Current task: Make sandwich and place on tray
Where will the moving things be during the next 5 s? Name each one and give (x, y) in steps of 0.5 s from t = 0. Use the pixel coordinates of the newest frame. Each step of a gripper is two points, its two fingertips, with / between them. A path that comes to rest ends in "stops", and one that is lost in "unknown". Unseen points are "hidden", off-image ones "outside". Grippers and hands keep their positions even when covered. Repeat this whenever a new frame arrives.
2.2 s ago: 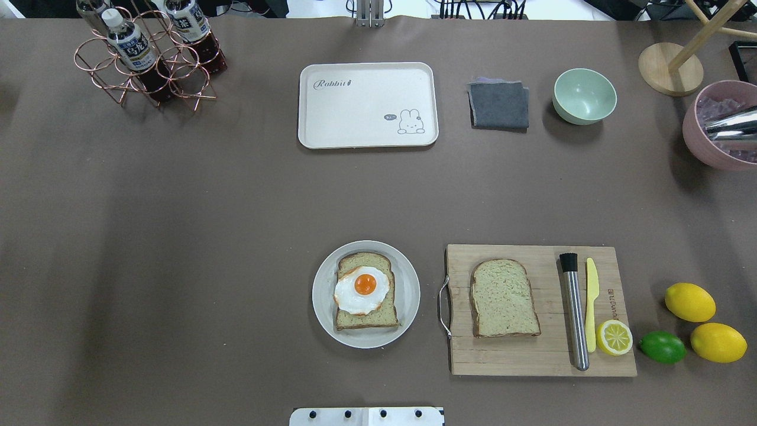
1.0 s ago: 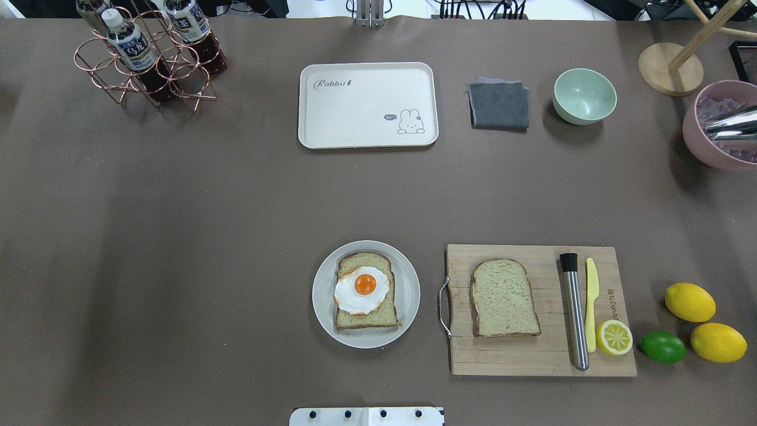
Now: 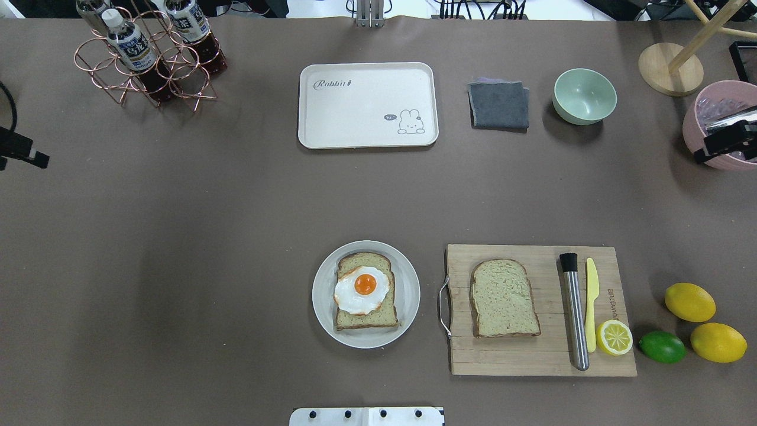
robot's left gripper: outside/(31, 162) (106, 178)/(144, 176) (210, 205)/(247, 201) (233, 214)/(270, 209) (242, 207)/(279, 203) (250, 180)/(288, 180) (253, 180)/(291, 173) (253, 183)/(291, 175) (278, 185)/(316, 179) (285, 186)/(323, 180) (274, 170)/(312, 166)
robot's right gripper: (707, 160)/(752, 155) (590, 179)/(630, 179) (528, 219)/(568, 219) (498, 263)/(538, 260) (487, 265)/(527, 262) (490, 223)/(531, 225) (501, 210)/(541, 215) (509, 211)/(550, 220) (516, 230)/(555, 237) (526, 254)/(564, 259) (512, 279)/(551, 281)

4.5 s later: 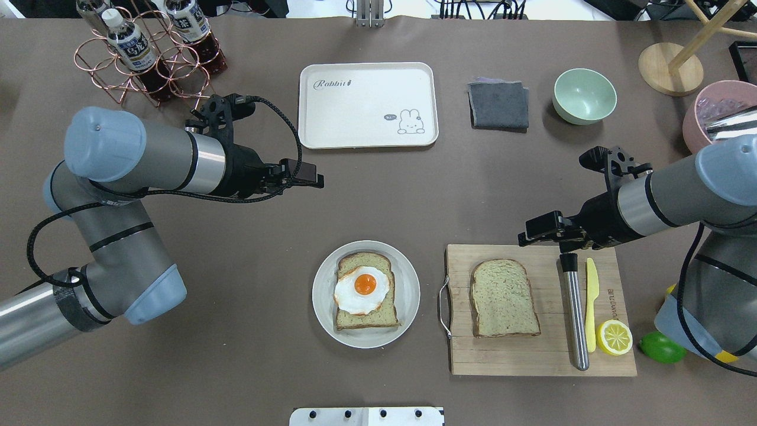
plain bread slice: (504, 298) (504, 298) (504, 298) (504, 298) (503, 298) (497, 299) (467, 283) (434, 265) (394, 257) (366, 269) (362, 272)
robot's left gripper: (285, 187)/(323, 181) (274, 171)/(312, 166) (272, 169)/(310, 166) (272, 169)/(310, 166) (273, 170)/(311, 167) (274, 170)/(311, 168) (272, 167)/(310, 164) (271, 165)/(309, 162) (270, 165)/(308, 162) stops
robot's right gripper: (526, 252)/(564, 258) (513, 278)/(551, 280) (507, 290)/(539, 291) (505, 297)/(536, 297) (512, 300)/(528, 300) (515, 297)/(518, 297) (511, 277)/(514, 277) (467, 261)/(469, 261) (409, 260)/(411, 261) (386, 271)/(388, 272) (386, 275)/(390, 275)

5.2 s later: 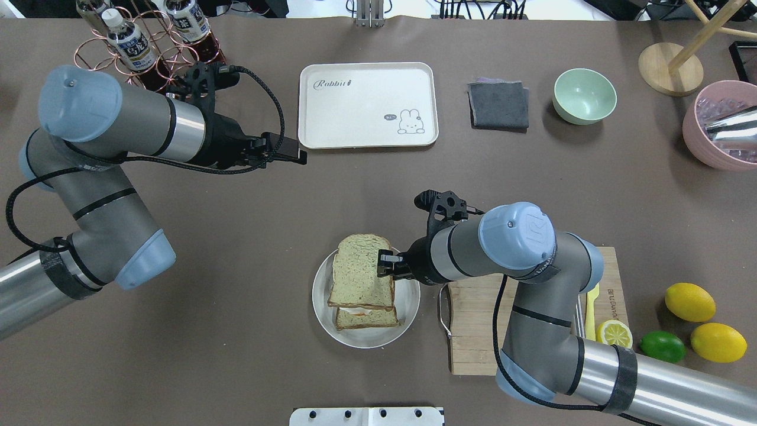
plain bread slice: (362, 272) (362, 272) (362, 272) (362, 272) (362, 272) (363, 272) (366, 260) (369, 221) (373, 183) (377, 138) (381, 87)
round white plate: (365, 293) (365, 293) (365, 293) (365, 293) (365, 293) (366, 294) (370, 281) (375, 240) (380, 200) (385, 152) (386, 99)
bread slice with egg topping: (365, 291) (365, 291) (365, 291) (365, 291) (365, 291) (366, 291) (370, 279) (375, 240) (381, 200) (385, 154) (386, 102)
fried egg: (362, 290) (362, 290) (362, 290) (362, 290) (362, 290) (363, 290) (366, 277) (371, 237) (375, 198) (380, 152) (382, 99)
robot's left gripper: (267, 162)/(304, 158) (272, 172)/(310, 166) (290, 209)/(326, 204) (298, 255)/(327, 255) (303, 279)/(326, 280) (313, 293)/(329, 294) (323, 295)/(325, 295) (324, 282)/(326, 282) (321, 239)/(322, 239) (341, 169)/(342, 168) (346, 125)/(348, 124)
robot's right gripper: (381, 271)/(394, 274) (386, 236)/(427, 248) (454, 192)/(497, 206) (477, 184)/(520, 198) (477, 181)/(521, 196) (477, 180)/(521, 196) (483, 182)/(527, 198) (490, 185)/(533, 201) (496, 185)/(540, 202) stops

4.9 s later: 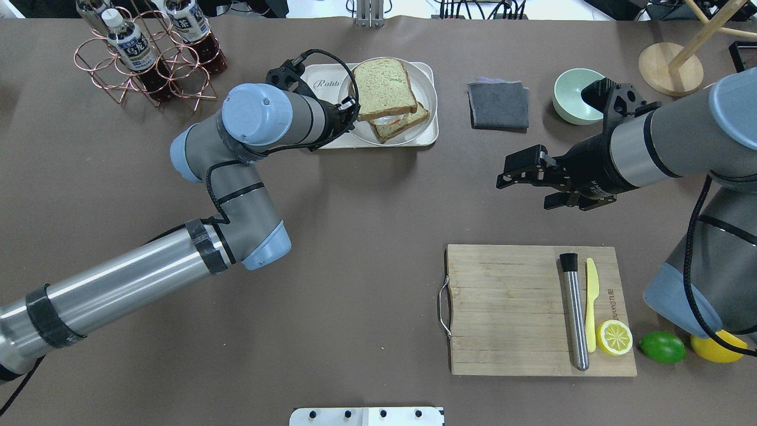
plain bread slice: (383, 89) (371, 74) (367, 69) (368, 80) (369, 91) stops
round white plate: (388, 102) (373, 86) (369, 82) (371, 93) (373, 103) stops
bread slice with egg topping: (388, 104) (375, 88) (372, 84) (373, 94) (375, 104) stops
fried egg: (384, 102) (372, 86) (368, 82) (370, 93) (371, 103) stops
robot's left gripper: (348, 129)/(349, 128) (334, 108)/(335, 107) (320, 104)/(321, 103) (325, 113)/(326, 112) (330, 125)/(336, 120) (297, 107)/(327, 81) (234, 72)/(269, 46) (105, 86)/(149, 80) outside/(4, 100) outside outside
robot's right gripper: (499, 184)/(543, 203) (498, 183)/(541, 202) (494, 182)/(538, 202) (494, 182)/(537, 201) (494, 182)/(537, 201) (493, 180)/(537, 199) (522, 164)/(565, 179) (632, 165)/(676, 162) outside outside outside

